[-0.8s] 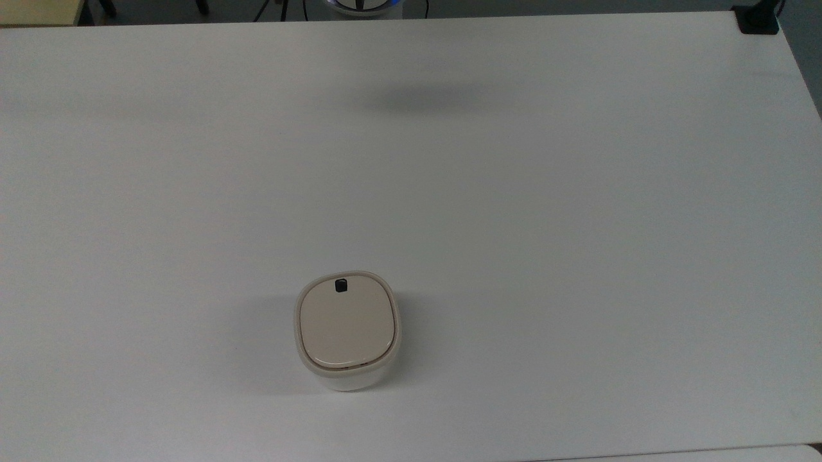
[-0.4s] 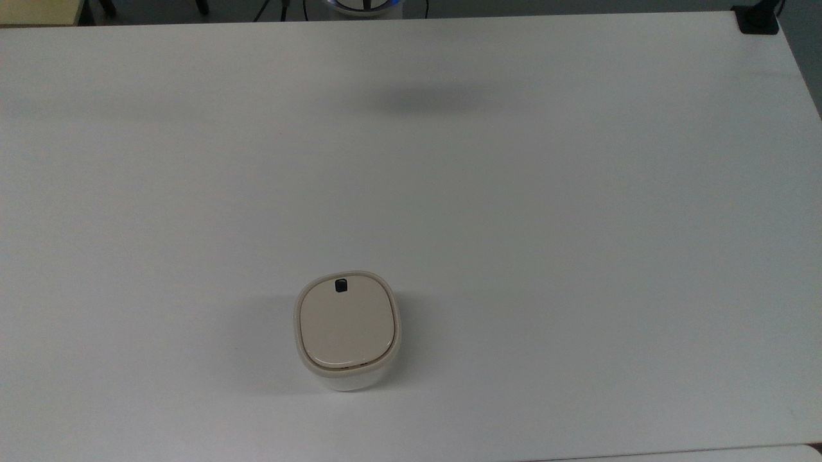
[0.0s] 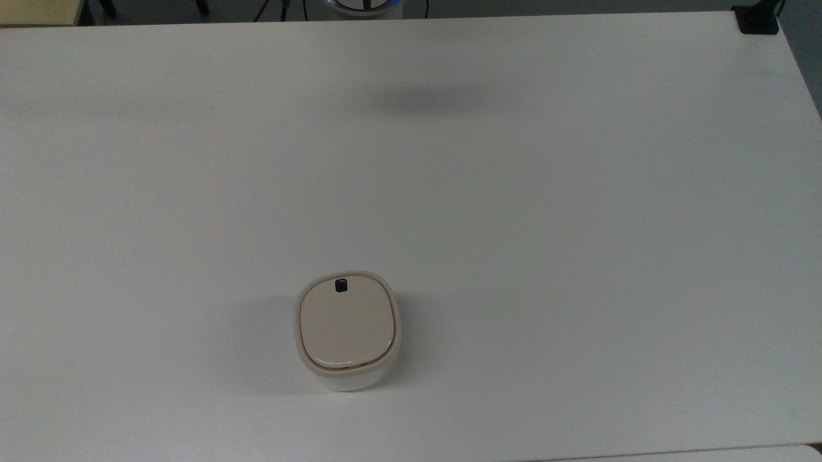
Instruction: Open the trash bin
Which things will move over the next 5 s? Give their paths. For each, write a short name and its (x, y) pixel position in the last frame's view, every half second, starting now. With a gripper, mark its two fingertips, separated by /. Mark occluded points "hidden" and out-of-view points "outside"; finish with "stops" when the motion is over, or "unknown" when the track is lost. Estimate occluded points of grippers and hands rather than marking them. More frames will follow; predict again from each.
beige trash bin lid: (347, 321) (347, 321) (347, 321) (347, 321) (347, 321) (347, 321) (347, 322) (347, 322) (347, 321) (348, 334) (348, 343)
gripper: (292, 6)/(364, 9) (293, 23)/(365, 19) (308, 103)/(341, 105) (350, 206)/(351, 206) (356, 266)/(357, 266) (360, 283)/(360, 283) (344, 290)/(344, 291) (343, 298)/(344, 298) (341, 297)/(342, 297) (326, 235)/(326, 235) (338, 100)/(339, 101)

